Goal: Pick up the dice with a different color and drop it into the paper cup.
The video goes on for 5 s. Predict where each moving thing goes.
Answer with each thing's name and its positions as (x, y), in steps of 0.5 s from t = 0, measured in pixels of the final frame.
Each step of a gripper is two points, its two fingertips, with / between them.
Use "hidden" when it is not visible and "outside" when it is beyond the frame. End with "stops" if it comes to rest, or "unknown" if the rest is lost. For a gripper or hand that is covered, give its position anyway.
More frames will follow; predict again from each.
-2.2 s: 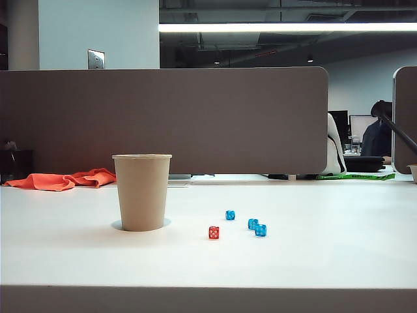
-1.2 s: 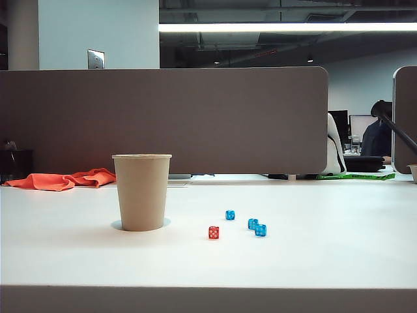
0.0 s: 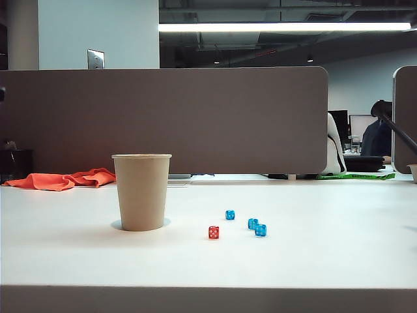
robot's left gripper: outside (1, 106)/(1, 106) (2, 101)/(2, 101) (12, 87)/(12, 87) (7, 124)/(7, 124) (9, 119)/(9, 119) (10, 110)/(10, 110) (10, 110)/(10, 110) (10, 110)/(10, 110) (11, 107)/(11, 107) (11, 104)/(11, 104)
robot's right gripper: (398, 25)/(399, 25) (255, 91)/(255, 91) (225, 148)/(225, 148) (227, 158)/(227, 158) (218, 166)/(218, 166) (196, 195)/(216, 194) (194, 191)/(216, 191) (190, 186)/(212, 186) (197, 194)/(219, 193) (201, 226)/(223, 223) (195, 220)/(217, 218)

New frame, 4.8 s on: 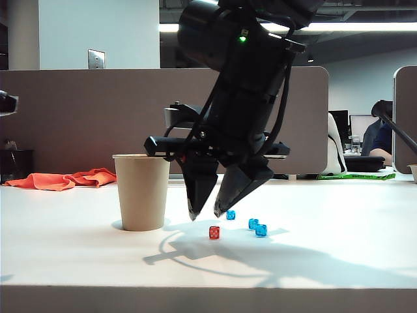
red die: (214, 233) (214, 233) (214, 233) (215, 233) (218, 233) (220, 233) (228, 229) (218, 190) (197, 114) (168, 84) (149, 102)
robot's right gripper: (193, 217)/(215, 215) (197, 226)/(218, 223) (197, 234)/(219, 230) (201, 237)/(222, 233) (209, 237)/(219, 235) (210, 237)/(219, 235) (218, 231)/(226, 230) (209, 202)/(217, 201) (196, 108)/(203, 109) (162, 63)/(169, 67) (136, 106)/(144, 109)

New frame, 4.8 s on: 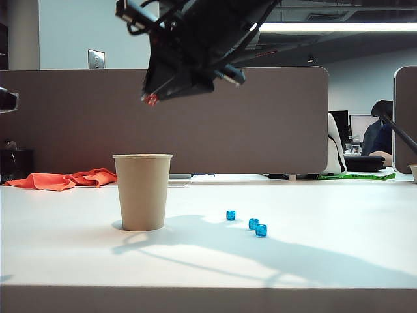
red die: (151, 100) (144, 106) (145, 115) hidden hidden hidden hidden hidden hidden hidden hidden
robot's left gripper: (12, 102)/(12, 102) (11, 102)/(11, 102) (12, 102)/(12, 102) (12, 97)/(12, 97) (12, 97)/(12, 97) outside outside outside outside outside outside
robot's right gripper: (143, 93)/(150, 97) (129, 105)/(136, 108) (132, 106)/(140, 109) (132, 106)/(146, 111) (138, 106)/(139, 106) (186, 76)/(186, 76) (286, 31)/(287, 31) (382, 61)/(382, 61) outside outside outside

